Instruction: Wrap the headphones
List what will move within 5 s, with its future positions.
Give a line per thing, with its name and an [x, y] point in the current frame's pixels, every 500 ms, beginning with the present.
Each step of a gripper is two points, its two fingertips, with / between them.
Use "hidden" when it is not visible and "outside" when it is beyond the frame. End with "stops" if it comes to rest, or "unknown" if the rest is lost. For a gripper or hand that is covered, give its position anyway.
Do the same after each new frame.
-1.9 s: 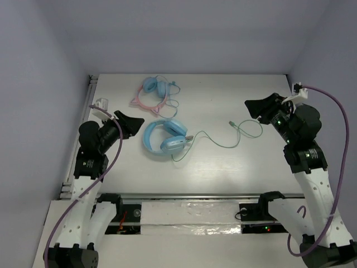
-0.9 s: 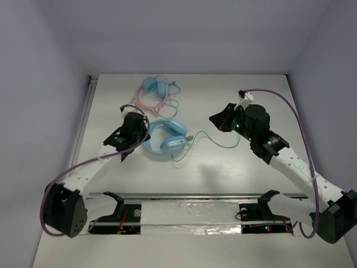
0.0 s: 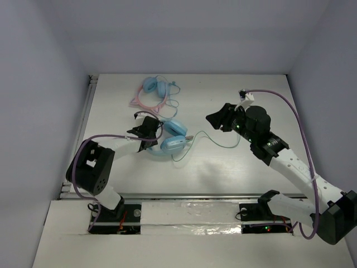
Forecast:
blue headphones with green cable: [166, 138] [165, 127] [164, 116] [166, 112] [166, 115] [167, 123] [167, 121] [165, 130] [163, 137] [165, 142] [173, 147]
robot's left gripper: [144, 143]/[151, 141] [150, 139]/[152, 138] [140, 112]/[142, 112] [142, 107]/[144, 106] [144, 106]/[146, 106] [143, 119]/[145, 119] [143, 117]/[146, 117] [143, 126]/[145, 126] [138, 131]/[141, 131] [142, 135]/[144, 135] [153, 138]/[155, 138]
robot's right gripper: [206, 117]/[213, 117] [205, 119]/[206, 119] [207, 127]/[213, 117] [196, 134]/[202, 125] [194, 127]/[194, 127] [220, 103]/[220, 103] [182, 144]/[182, 144] [170, 136]/[170, 136] [165, 137]/[165, 137] [177, 128]/[177, 128] [194, 122]/[194, 122]

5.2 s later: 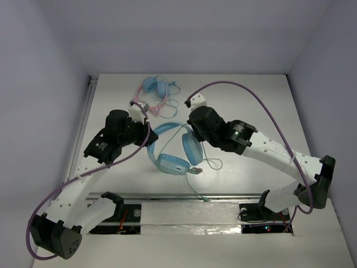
blue headphones with green cable: [176, 149] [178, 145] [181, 134] [181, 118] [180, 110] [181, 105] [178, 99] [172, 93] [167, 106] [174, 137] [180, 157]
robot's left gripper: [156, 136]/[158, 136] [157, 131]/[159, 132] [161, 122]/[163, 123] [158, 106]/[160, 106] [157, 101]/[159, 101] [157, 98]/[159, 98] [154, 93]/[156, 93] [153, 96]/[154, 95] [142, 110]/[144, 109] [147, 138]/[149, 137] [156, 150]/[158, 150]
robot's right gripper: [197, 126]/[197, 126] [201, 127]/[203, 126] [190, 133]/[195, 131] [187, 142]/[193, 139] [183, 143]/[191, 140] [177, 146]/[183, 143] [175, 150]/[175, 150] [166, 167]/[166, 167] [158, 186]/[158, 186] [169, 177]/[169, 177] [192, 157]/[192, 157]

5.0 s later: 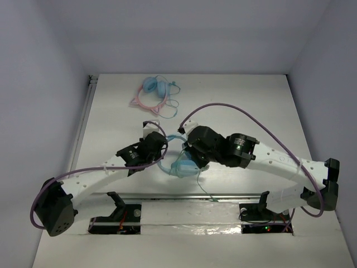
blue headphones with green cable: [180, 157] [187, 156] [187, 150] [184, 148] [185, 143] [187, 137] [191, 131] [192, 121] [189, 116] [185, 125] [179, 129]
robot's left gripper: [156, 150]/[158, 150] [163, 145]/[165, 146] [165, 136]/[167, 137] [163, 133]/[165, 134] [165, 129]/[167, 130] [166, 122]/[168, 123] [168, 119]/[170, 119] [168, 114]/[170, 114] [166, 115]/[168, 114] [163, 129]/[165, 128] [156, 136]/[158, 134]
robot's right gripper: [192, 157]/[192, 157] [206, 143]/[206, 143] [210, 133]/[211, 133] [206, 134]/[208, 133] [198, 139]/[201, 139] [196, 137]/[198, 137] [198, 140]/[198, 140] [189, 146]/[189, 146] [178, 153]/[178, 153] [173, 149]/[173, 149] [164, 146]/[166, 148]

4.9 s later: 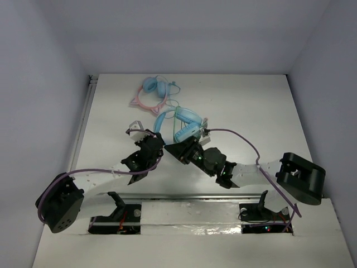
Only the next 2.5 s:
blue headphones with green cable: [179, 127] [179, 137] [185, 144] [190, 146] [192, 147] [193, 147]
robot's left gripper: [157, 134]/[159, 133] [157, 143]/[159, 142] [163, 148]/[165, 148] [168, 148]/[170, 147] [165, 142]/[180, 139] [147, 120]/[164, 116]
robot's right gripper: [165, 145]/[167, 148] [164, 151]/[167, 154] [167, 153]/[176, 159] [188, 151]/[195, 153] [207, 132]/[219, 134] [245, 117]/[260, 123]

